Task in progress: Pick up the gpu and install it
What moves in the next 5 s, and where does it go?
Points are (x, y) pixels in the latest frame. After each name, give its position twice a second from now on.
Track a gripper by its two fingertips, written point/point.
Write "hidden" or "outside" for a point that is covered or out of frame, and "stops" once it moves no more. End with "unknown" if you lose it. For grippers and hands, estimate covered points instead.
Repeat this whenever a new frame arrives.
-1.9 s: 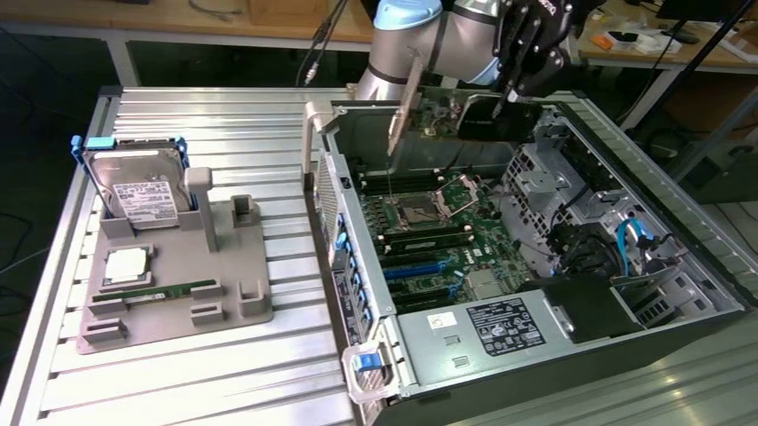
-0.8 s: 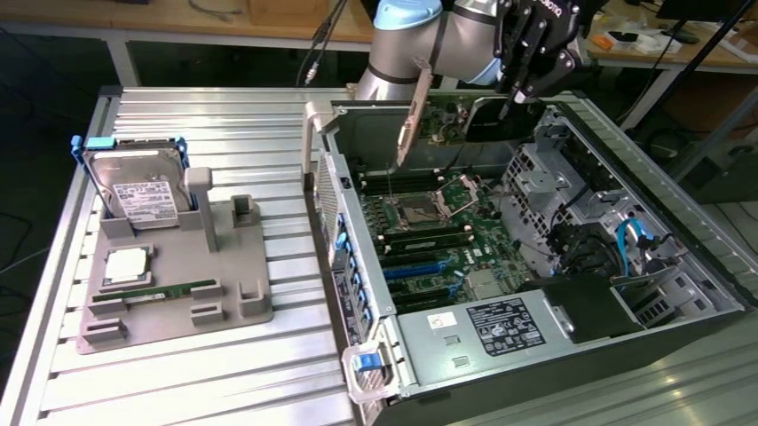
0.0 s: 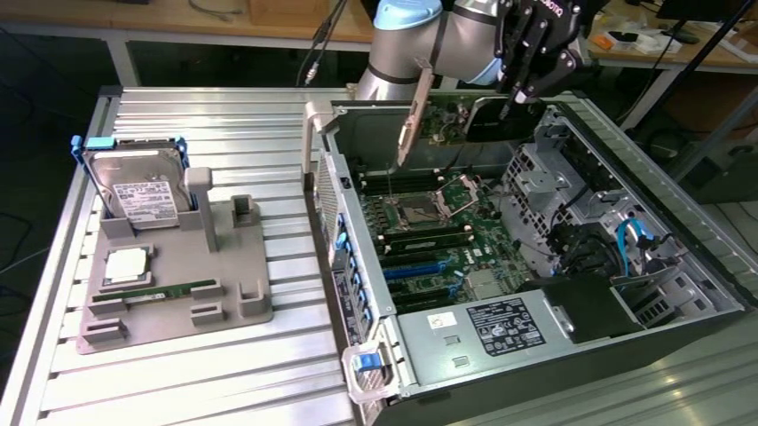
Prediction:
graphics card with black heatsink: (469, 117) (469, 118) (469, 119) (467, 121) (466, 124) (463, 127) (461, 130) (459, 134) stops
gripper: (477, 99)/(485, 108) (477, 99)/(484, 108) (476, 100)/(484, 110) (475, 103)/(482, 113) (473, 106)/(480, 115) (471, 109)/(478, 118) (469, 112)/(476, 122) (466, 117)/(473, 126) stops

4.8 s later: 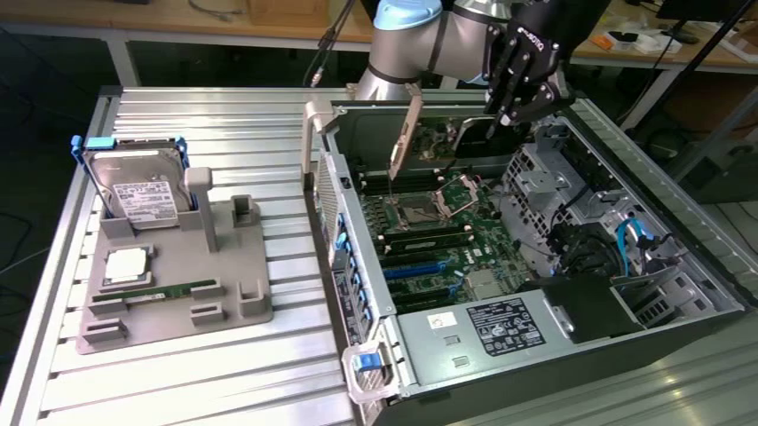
graphics card with black heatsink: (458, 136) (457, 140) (455, 144) (452, 151) (450, 157) (447, 163) (445, 169) (443, 174) (441, 179) (440, 185) (440, 192)
gripper: (466, 118)/(472, 128) (464, 123)/(471, 132) (462, 129)/(468, 139) (460, 135)/(466, 145) (457, 141)/(463, 151) (455, 147)/(461, 157) (453, 153)/(459, 163) (451, 159)/(457, 168) (449, 164)/(454, 174) (446, 170)/(452, 179) (444, 175)/(450, 185)

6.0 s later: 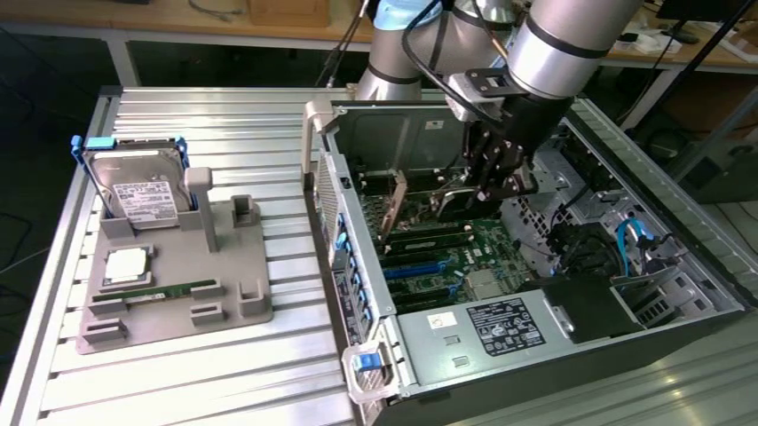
graphics card with black heatsink: (439, 206) (436, 214) (430, 220) (427, 228) (424, 233) (423, 237) (421, 241) stops
gripper: (450, 190)/(455, 199) (448, 199)/(453, 209) (434, 205)/(440, 216) (433, 214)/(439, 224) (434, 223)/(439, 233) (432, 231)/(437, 241) (428, 232)/(433, 243) stops

